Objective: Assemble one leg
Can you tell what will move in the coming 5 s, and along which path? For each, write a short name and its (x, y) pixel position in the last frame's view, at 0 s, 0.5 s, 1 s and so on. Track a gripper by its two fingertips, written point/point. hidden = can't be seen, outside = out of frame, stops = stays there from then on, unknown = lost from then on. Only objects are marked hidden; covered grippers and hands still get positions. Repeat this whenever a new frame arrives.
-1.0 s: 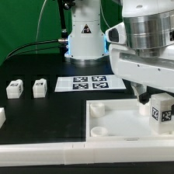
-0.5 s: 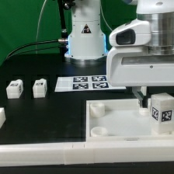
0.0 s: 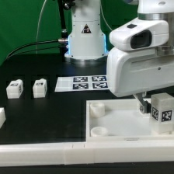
gripper: (150, 111)/outside (156, 110)/outside (155, 110)/(171, 107) (155, 108)/(171, 109) (157, 108)/(169, 113) (153, 106)/outside (144, 110)/outside (143, 114)/outside (144, 117)/outside (152, 115)/(167, 111) (151, 114)/(168, 112)

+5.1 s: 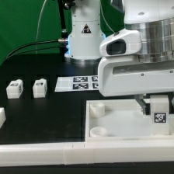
white table leg with tags: (160, 115) (160, 115) (160, 115) (161, 115) (161, 115) (161, 115) (161, 115) (161, 115) (161, 115) (161, 115) (149, 116)
white square tabletop: (128, 122) (128, 122) (128, 122) (128, 122) (128, 122) (128, 122) (128, 121) (127, 121) (127, 121) (128, 122) (120, 120)
gripper: (152, 113)/(169, 113) (156, 112)/(171, 115) (160, 111)/(171, 116) (154, 109)/outside (152, 110)/outside (148, 116)/outside (148, 119)/(172, 107) (152, 117)/(168, 109) (154, 116)/(166, 111) (153, 113)/(170, 112) (143, 113)/(159, 115)

